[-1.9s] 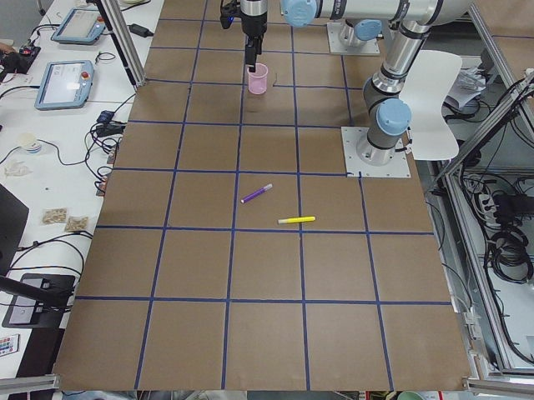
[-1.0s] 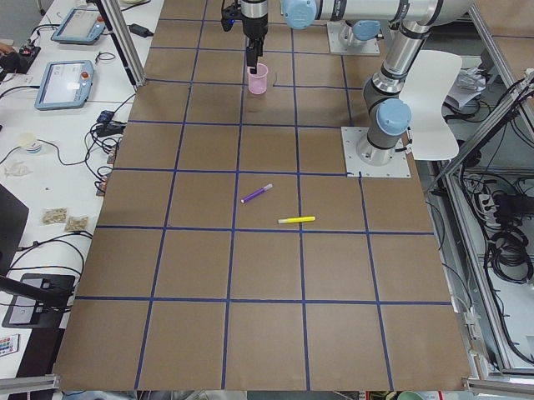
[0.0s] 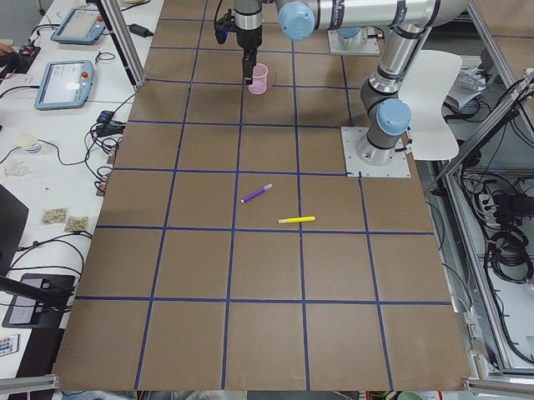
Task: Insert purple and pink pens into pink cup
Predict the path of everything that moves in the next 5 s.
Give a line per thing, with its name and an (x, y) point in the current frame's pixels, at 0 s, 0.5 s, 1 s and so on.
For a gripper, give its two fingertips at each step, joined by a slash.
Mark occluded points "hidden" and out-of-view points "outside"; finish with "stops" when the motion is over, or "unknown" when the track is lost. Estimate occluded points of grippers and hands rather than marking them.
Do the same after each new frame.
pink pen: hidden hidden (258, 14) (258, 14) (258, 14) (259, 14) (259, 14) (255, 9) (250, 7) (245, 14) (246, 24)
robot's left gripper: (250, 85)/(253, 68) (237, 93)/(239, 76) (239, 125)/(236, 106) (249, 160)/(241, 141) (249, 187)/(239, 168) (249, 203)/(239, 184) (251, 206)/(241, 188) (252, 209)/(241, 190) (253, 209)/(242, 192) (250, 206)/(245, 197) (245, 200)/(243, 196)
robot's right gripper: outside outside (257, 2)/(243, 3) (258, 9)/(247, 11) (262, 10)/(251, 12) (262, 13)/(253, 15) (260, 15)/(256, 16) (257, 10)/(254, 11) (247, 2)/(244, 2) (242, 9)/(239, 9) (250, 27)/(246, 26)

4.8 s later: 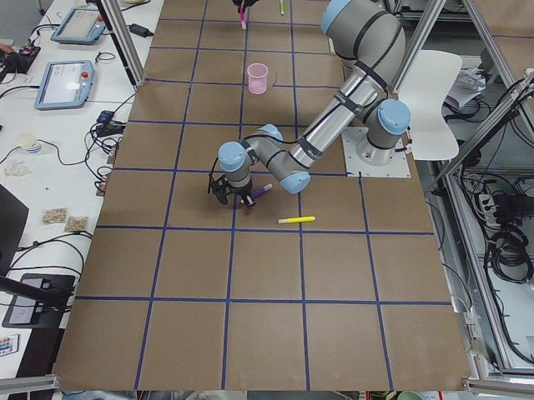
purple pen: (256, 193) (245, 183) (234, 172) (229, 161) (225, 150) (222, 140) (219, 130) (224, 110) (233, 85) (241, 61) (244, 64)
pink pen: (243, 18) (251, 31) (258, 45) (257, 59) (256, 68) hidden hidden hidden hidden (257, 74) (257, 74)
robot's left gripper: (249, 204)/(245, 198) (237, 193)/(235, 189) (219, 174)/(218, 170) (216, 163)/(215, 160) (213, 157)/(212, 153) (212, 156)/(211, 153) (207, 143)/(206, 140) (204, 97)/(203, 94) (216, 67)/(215, 64) (230, 63)/(229, 60) (235, 63)/(234, 60)
robot's right gripper: (244, 17)/(240, 17) (258, 32)/(254, 31) (264, 41)/(260, 40) (264, 50)/(260, 49) (261, 58)/(258, 57) (264, 57)/(251, 52) (257, 33)/(242, 25) (257, 2)/outside outside outside outside

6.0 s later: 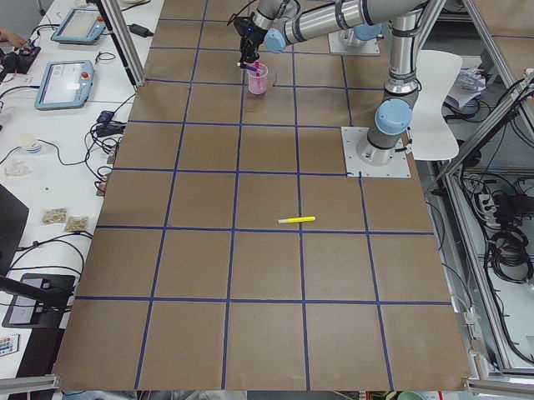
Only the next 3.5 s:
purple pen: (251, 69) (253, 73) (255, 76) stops
robot's left gripper: (242, 70)/(240, 67) (243, 71)/(240, 67) (245, 70)/(238, 58) (237, 66)/(231, 52) (234, 79)/(233, 64) (248, 82)/(252, 67) (258, 77)/(262, 61) (258, 76)/(262, 60)

